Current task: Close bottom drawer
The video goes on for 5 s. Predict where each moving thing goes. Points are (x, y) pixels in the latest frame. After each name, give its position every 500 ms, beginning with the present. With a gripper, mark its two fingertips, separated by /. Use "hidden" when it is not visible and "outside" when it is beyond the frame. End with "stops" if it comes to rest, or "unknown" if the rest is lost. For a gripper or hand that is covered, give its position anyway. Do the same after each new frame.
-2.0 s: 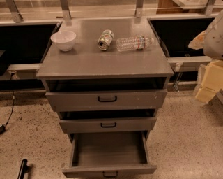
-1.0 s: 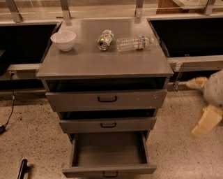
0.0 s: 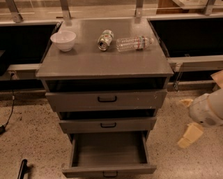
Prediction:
robot gripper with yellow fingers: (178, 103)/(180, 145) (164, 120)/(163, 158) (163, 122)/(161, 158) (159, 131)/(156, 164) (155, 134)/(150, 166) (149, 133)/(145, 164) (144, 132)/(140, 163) (140, 137)/(137, 168) (136, 148)/(134, 170) (134, 157)/(134, 166) (133, 162)/(133, 164)

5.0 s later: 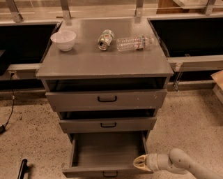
gray drawer with black handle: (109, 155) (109, 155) (109, 155) (109, 155) (109, 155) (109, 155) (109, 155) (109, 155) (109, 154) (109, 150) (109, 148)
robot gripper with yellow fingers: (133, 162)/(133, 164) (132, 164)/(132, 166) (132, 167)/(132, 169) (131, 172)/(131, 175) (129, 173)/(129, 175) (127, 174)/(127, 176) (126, 174)/(126, 177) (126, 173)/(126, 177) (127, 170)/(126, 178) (130, 163)/(129, 178) (126, 163)/(126, 178)

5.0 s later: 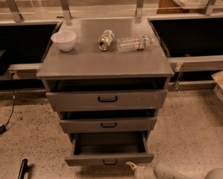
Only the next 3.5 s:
gray drawer with black handle: (109, 148) (109, 148) (109, 148) (109, 147) (109, 147) (109, 143) (109, 140) (109, 140)
robot gripper with yellow fingers: (126, 163)/(126, 178) (122, 167)/(121, 174) (120, 167)/(120, 170) (120, 164)/(120, 166) (120, 164)/(120, 166) (123, 155)/(124, 176) (123, 152)/(125, 178) (122, 154)/(122, 178)

